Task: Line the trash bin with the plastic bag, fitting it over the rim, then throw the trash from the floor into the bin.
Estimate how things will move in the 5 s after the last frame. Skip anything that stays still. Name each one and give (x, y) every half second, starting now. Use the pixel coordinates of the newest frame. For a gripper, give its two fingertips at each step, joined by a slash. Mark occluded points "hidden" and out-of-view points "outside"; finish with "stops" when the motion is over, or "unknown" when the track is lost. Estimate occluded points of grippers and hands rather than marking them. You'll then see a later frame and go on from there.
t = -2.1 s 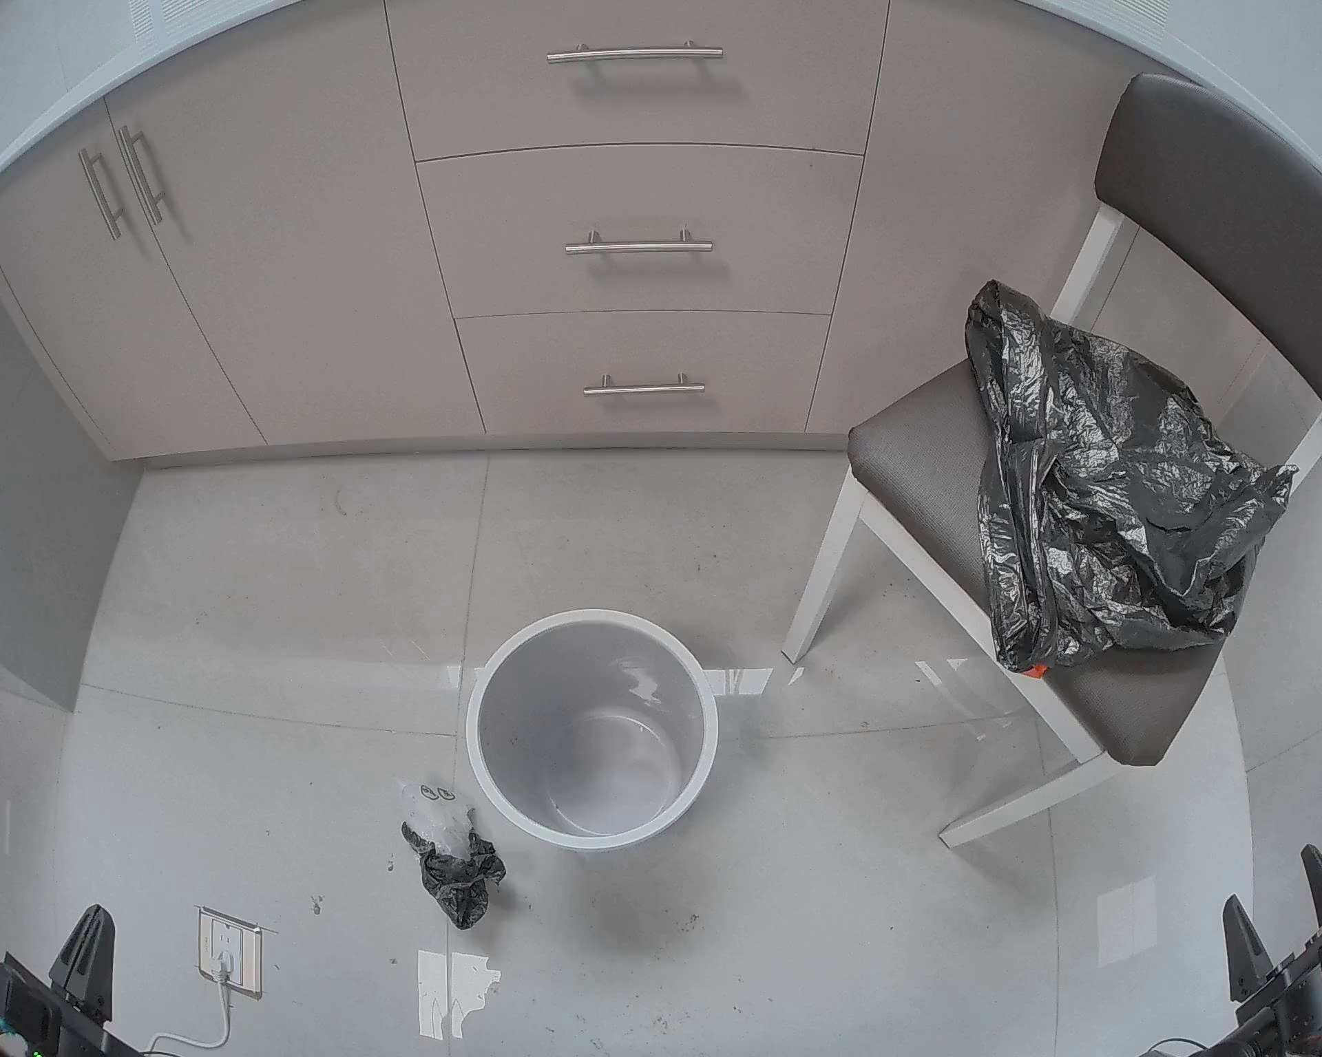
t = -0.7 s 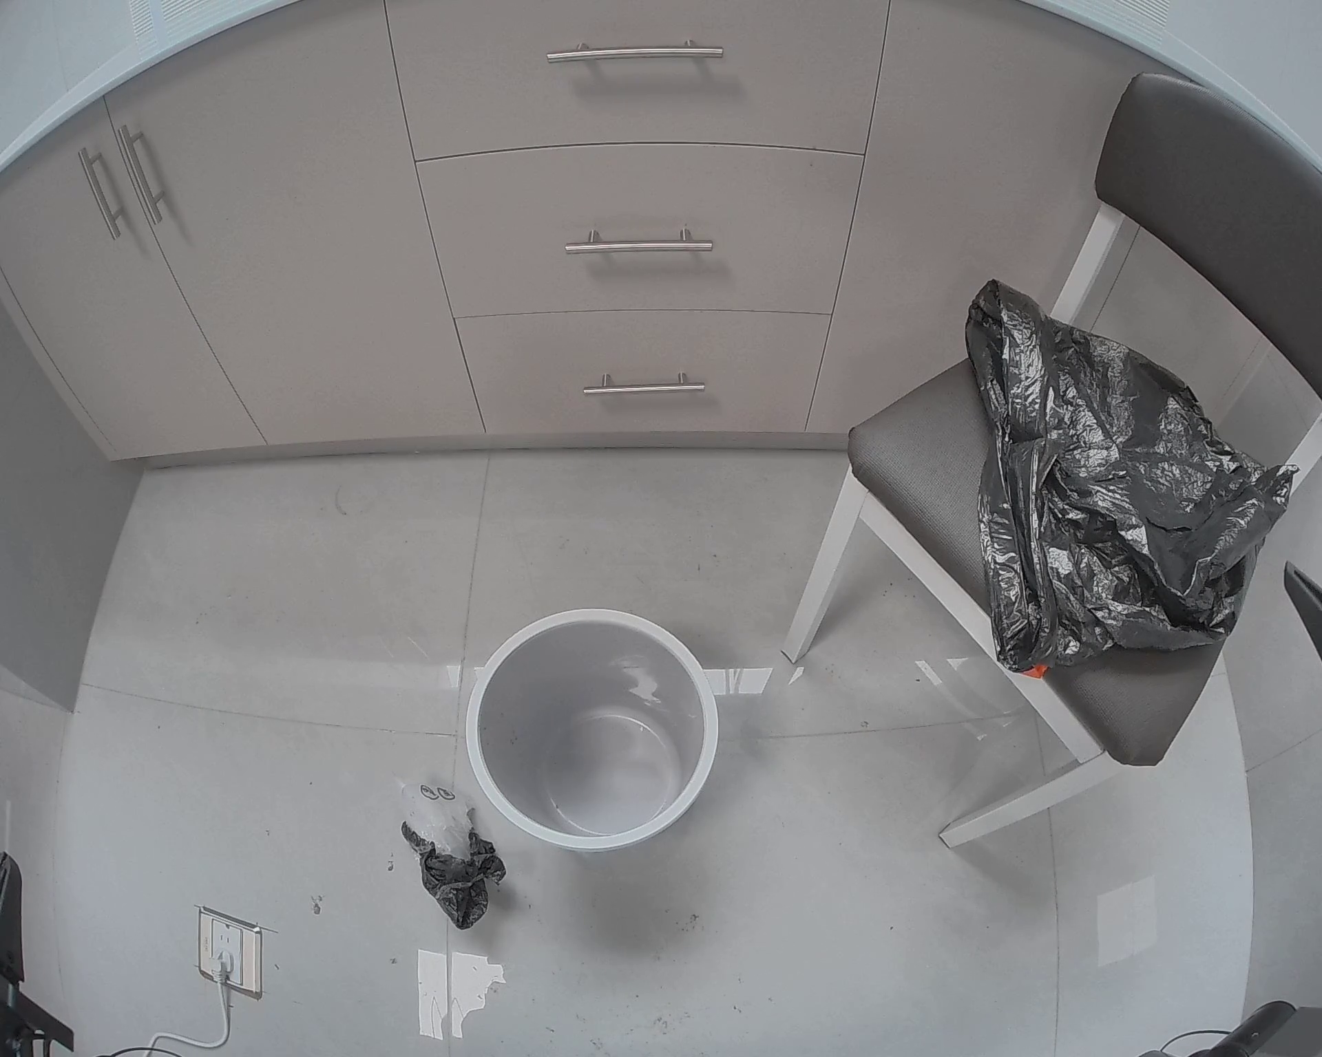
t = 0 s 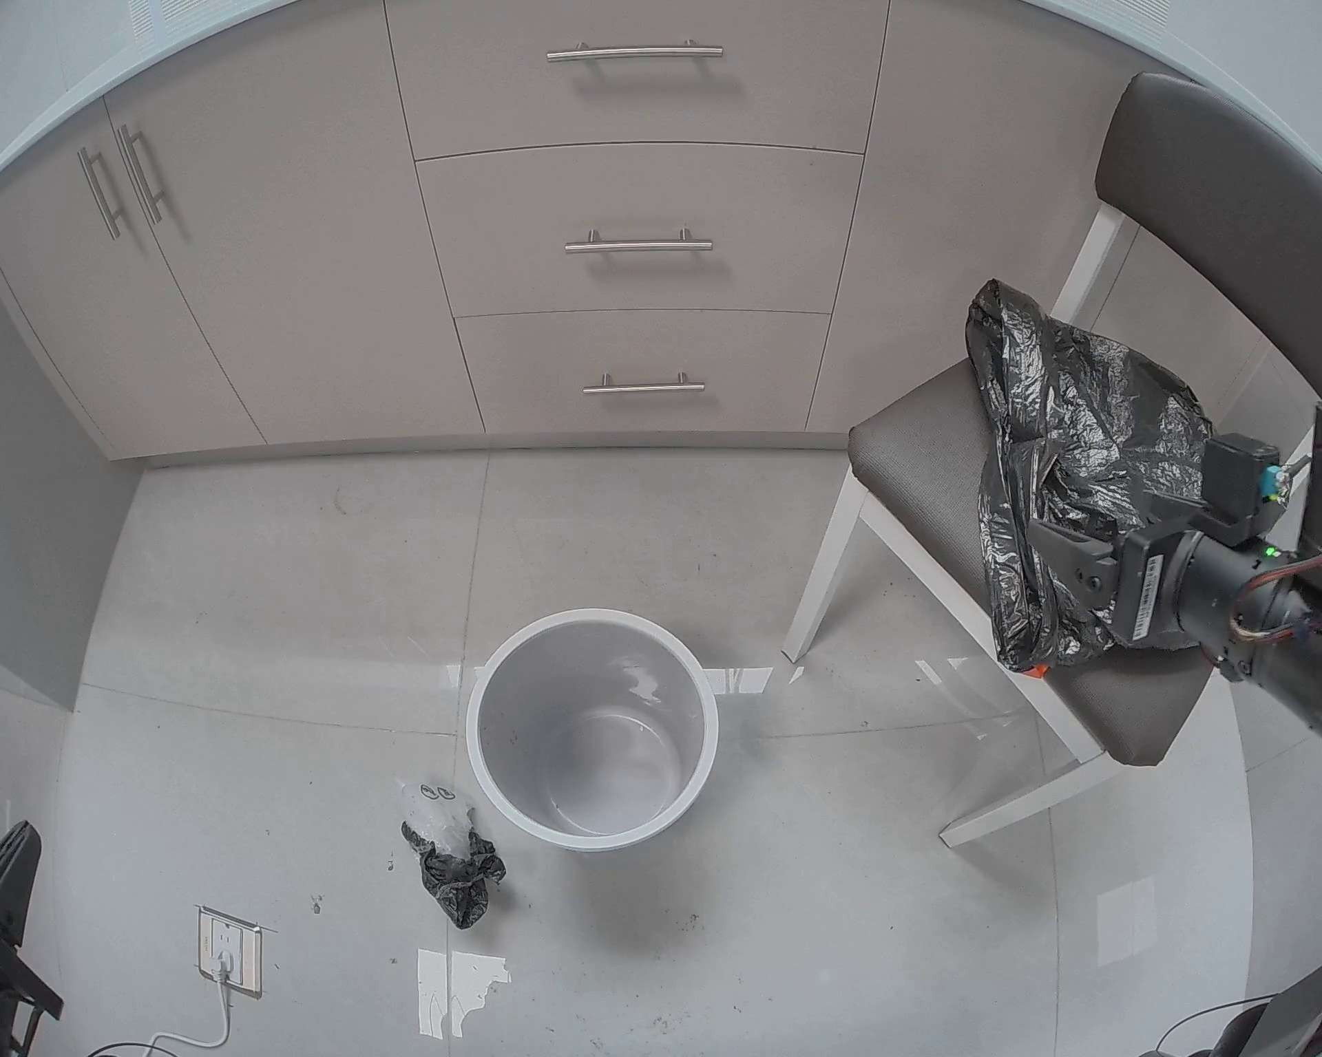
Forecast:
black plastic trash bag: (1107, 496) (1107, 496) (1107, 496) (1107, 496) (1108, 497) (1109, 499) (1110, 498) (1112, 496) (1108, 500) (1095, 516) (1082, 548)
robot's left gripper: (33, 831)/(37, 833) (60, 827)/(64, 829) (69, 836)/(73, 838) (64, 824)/(68, 826) (64, 823)/(67, 825) (65, 823)/(68, 825) (64, 824)/(68, 826) (65, 826)/(69, 827) (72, 826)/(75, 828) (90, 787)/(90, 788) (260, 545)/(260, 539)
robot's right gripper: (1041, 513)/(1149, 490) (993, 606)/(1112, 569) (993, 621)/(1108, 588) (1011, 590)/(1121, 570) (1038, 589)/(1144, 572) (1032, 615)/(1139, 593) (1028, 627)/(1136, 601) (1081, 595)/(1086, 594) (1071, 578)/(1075, 579) (1002, 573)/(1004, 577) (1036, 384)/(1037, 391)

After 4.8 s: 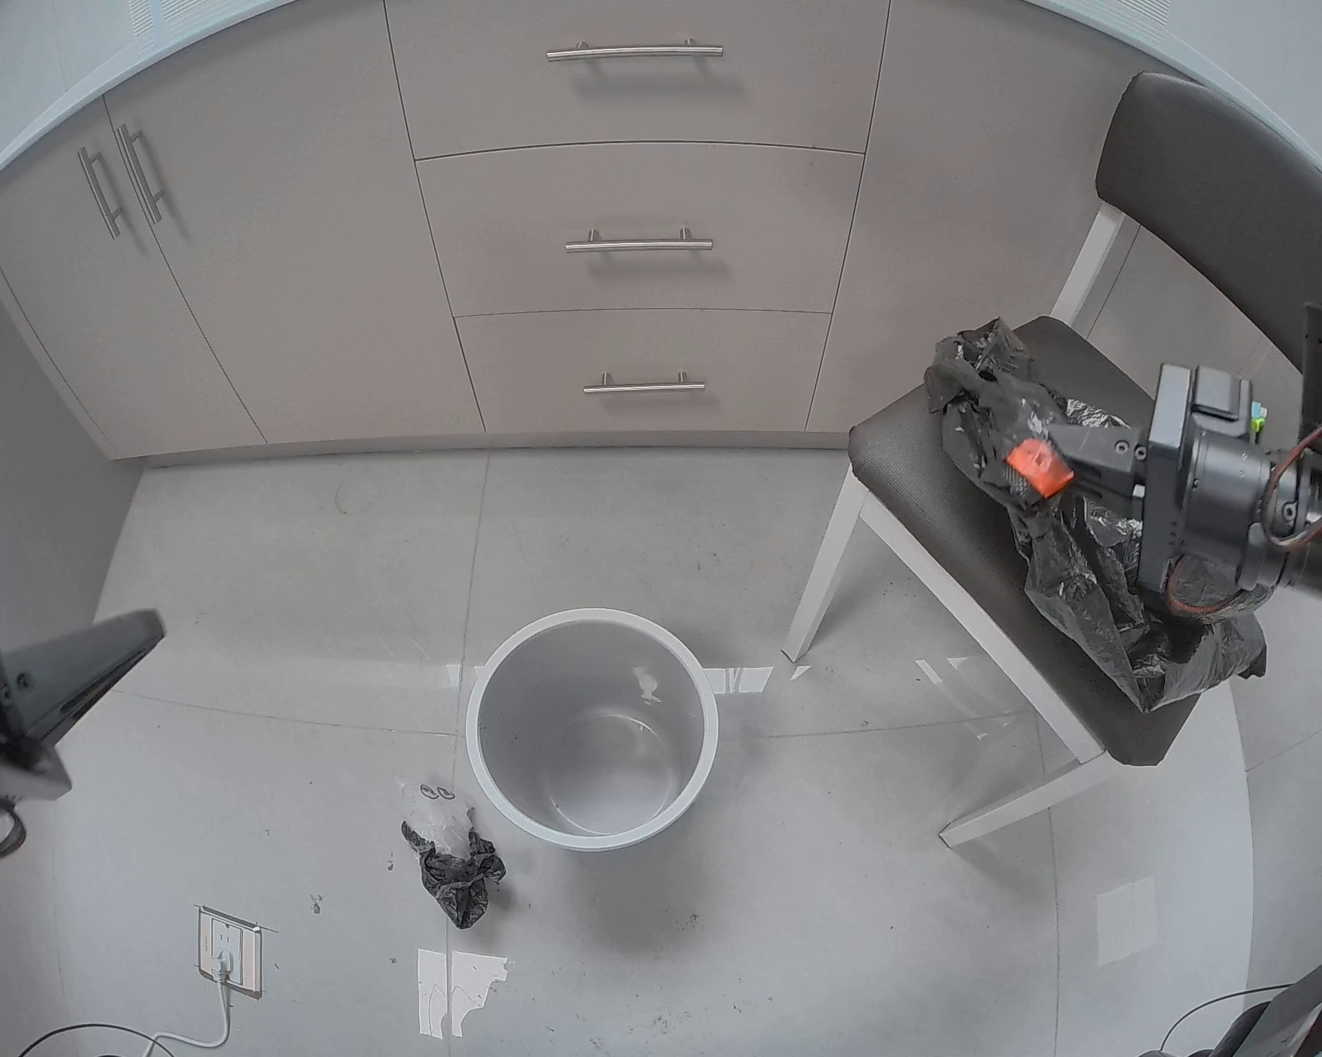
black plastic trash bag: (1089, 526) (1072, 580) (1084, 637) (1113, 630) (1082, 615) (1101, 617) (1109, 617) stops
robot's left gripper: (154, 626)/(153, 623) (390, 504)/(390, 498) (561, 560)/(563, 554) (657, 613)/(660, 606) (645, 649)/(706, 525) (670, 640)/(729, 521) (723, 669)/(790, 549) (758, 708)/(833, 594) (762, 662)/(829, 545) (762, 656)/(823, 537) (789, 738)/(864, 626)
robot's right gripper: (1016, 431)/(1017, 436) (1085, 381)/(1084, 389) (1170, 379)/(1166, 387) (1224, 271)/(1218, 281) (1226, 250)/(1219, 261) (1267, 239)/(1259, 250) (1285, 224)/(1276, 235) (1292, 200)/(1284, 211) (1296, 188)/(1287, 198) (1294, 190)/(1285, 200) (1285, 187)/(1276, 198)

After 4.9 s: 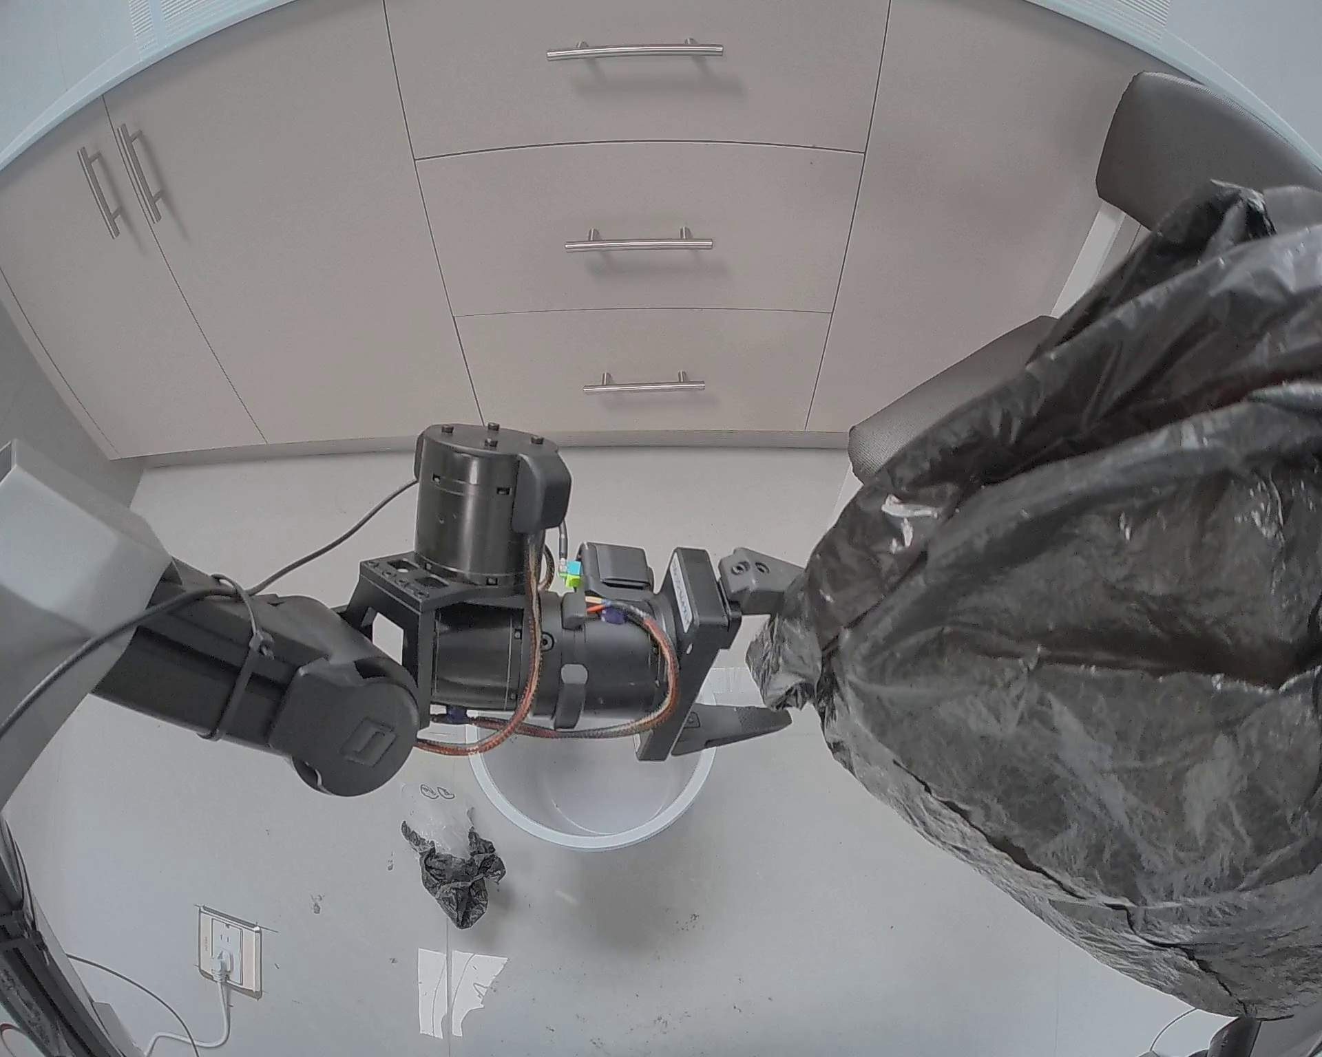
black plastic trash bag: (1113, 613) (1128, 621) (1142, 630) (1147, 586) (1149, 571) (1137, 575) (1070, 601) (925, 604) (747, 615) (606, 616) (561, 605)
robot's left gripper: (786, 719)/(856, 605) (812, 801)/(900, 694) (823, 869)/(924, 775) (826, 852)/(916, 770) (833, 851)/(921, 771) (875, 804)/(879, 801) (811, 762)/(815, 758) (671, 780)/(675, 777) (552, 762)/(555, 761) (441, 688)/(443, 685) (416, 653)/(418, 650)
robot's right gripper: (1286, 190)/(1277, 200) (1281, 189)/(1272, 200) (1249, 198)/(1241, 207) (1252, 183)/(1244, 192) (1258, 171)/(1250, 181) (1257, 172)/(1249, 182) (1145, 245)/(1141, 251) (1012, 341)/(1013, 344) (786, 328)/(793, 330) (629, 411)/(637, 411) (551, 456)/(559, 456)

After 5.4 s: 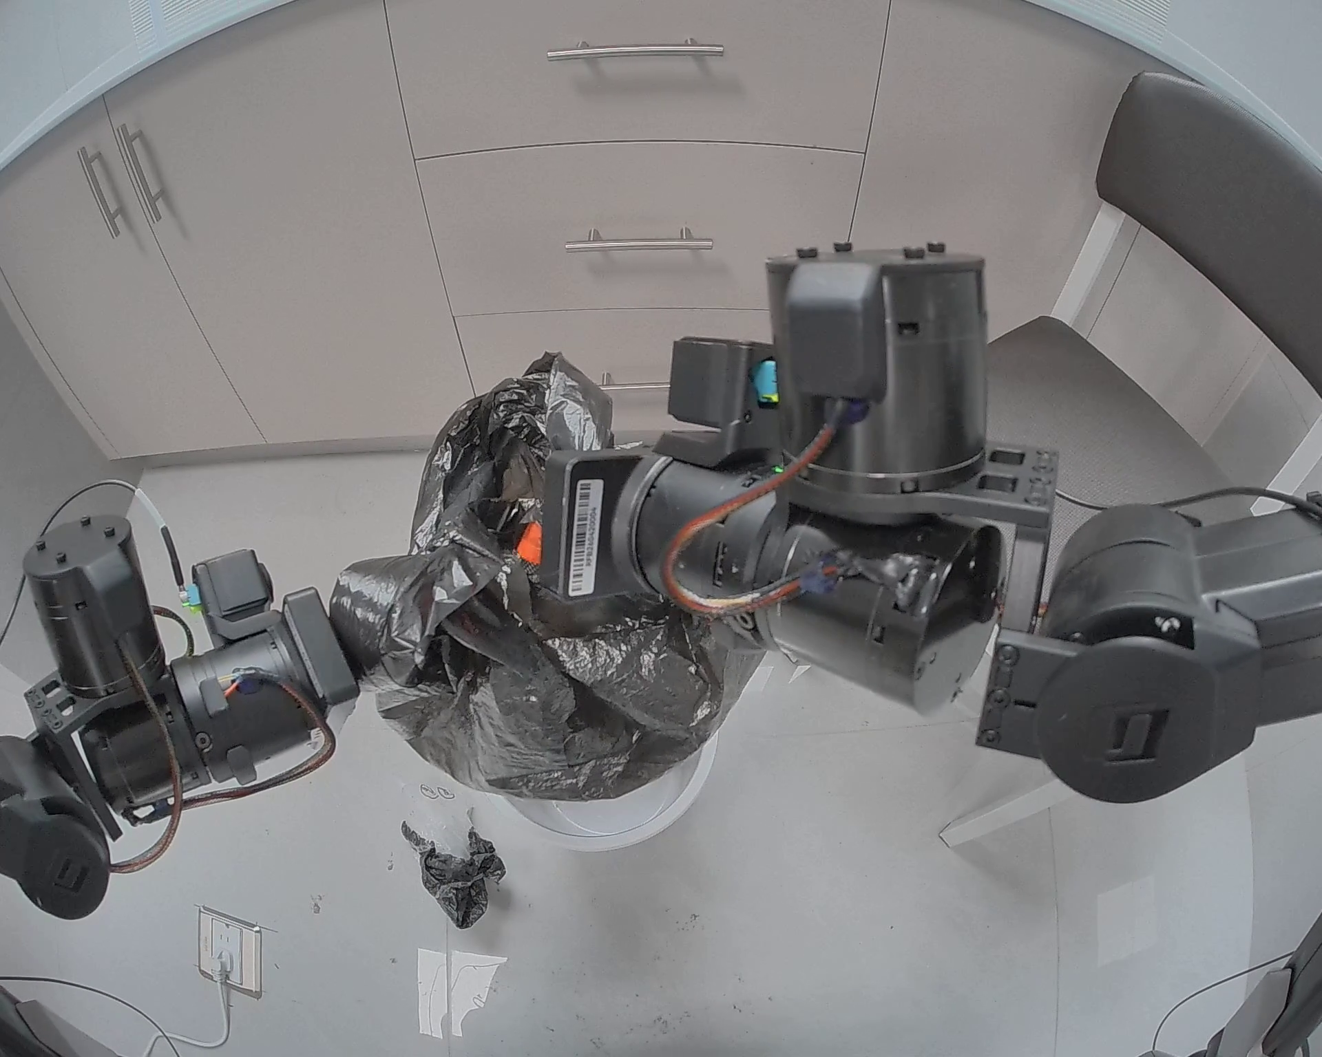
black plastic trash bag: (554, 599) (587, 595) (592, 644) (590, 666) (589, 677) (590, 687) (592, 694) (592, 703) (597, 711) (602, 710) (590, 695)
robot's left gripper: (452, 627)/(455, 623) (508, 646)/(510, 643) (514, 707)/(517, 705) (529, 706)/(532, 704) (510, 731)/(513, 729) (497, 752)/(500, 751) (500, 755)/(504, 754) (491, 759)/(494, 759) (456, 770)/(460, 771) (452, 750)/(456, 750) (440, 707)/(444, 707)
robot's right gripper: (550, 461)/(558, 461) (563, 501)/(570, 501) (562, 548)/(569, 548) (562, 558)/(569, 558) (551, 587)/(557, 587) (564, 601)/(570, 600) (587, 604)/(593, 603) (614, 630)/(619, 629) (696, 667)/(700, 664) (706, 659)/(710, 657) (655, 628)/(659, 626)

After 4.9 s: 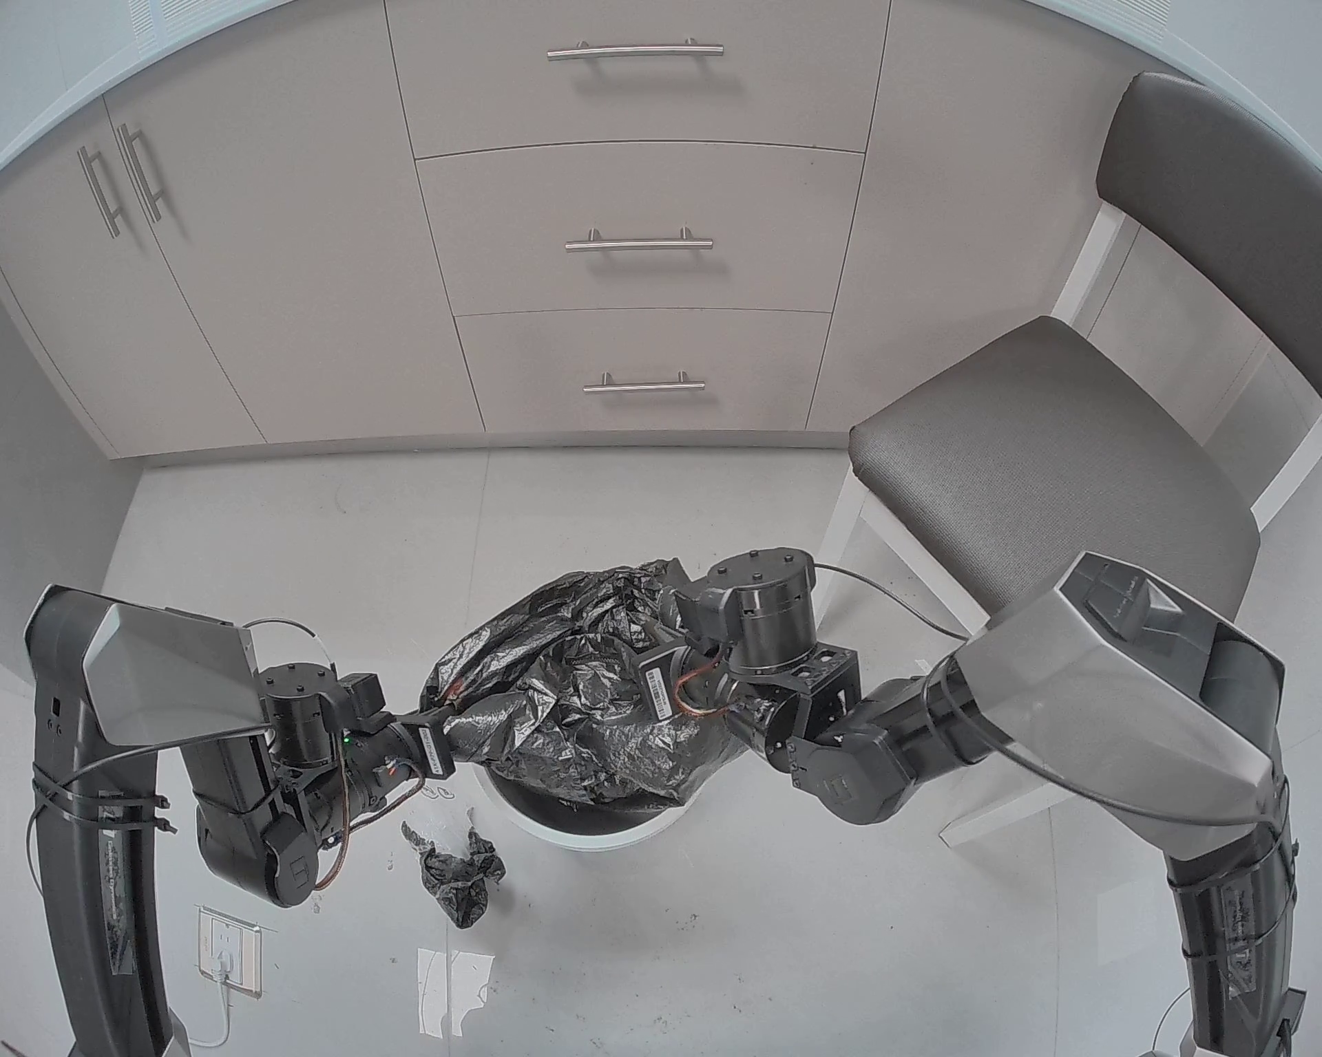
robot's left gripper: (448, 707)/(452, 707) (424, 724)/(427, 724) (428, 749)/(432, 749) (431, 749)/(435, 749) (387, 749)/(460, 741) (335, 669)/(403, 647) (403, 631)/(470, 608) (437, 645)/(506, 627) (444, 650)/(512, 632) (432, 644)/(499, 624) (433, 668)/(500, 649)
robot's right gripper: (661, 624)/(666, 622) (657, 646)/(662, 644) (682, 655)/(687, 653) (679, 650)/(683, 648) stops

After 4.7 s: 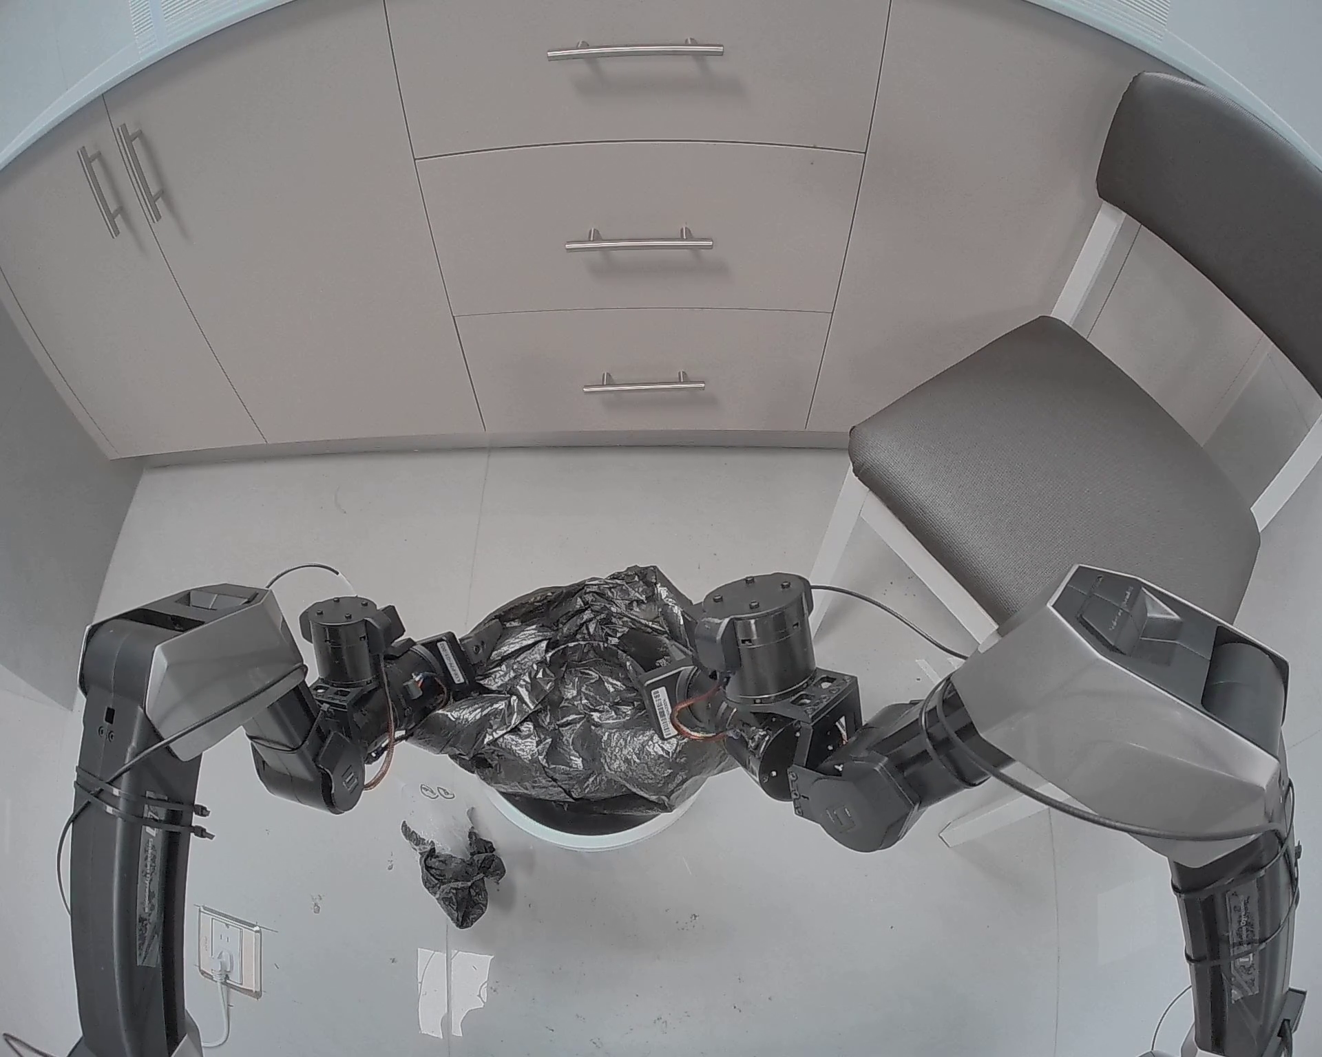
black plastic trash bag: (580, 698) (590, 705) (597, 710) (597, 710) (597, 710) (597, 710) (597, 710) (597, 710) (598, 709) (601, 714) (604, 723)
robot's left gripper: (429, 646)/(496, 626) (429, 684)/(495, 665) (408, 677)/(475, 655) (434, 652)/(501, 636) (506, 661)/(580, 686) (516, 687)/(587, 712) (508, 703)/(580, 725) (513, 703)/(587, 726) (553, 708)/(556, 709) (554, 725)/(557, 727) (625, 849)/(629, 851)

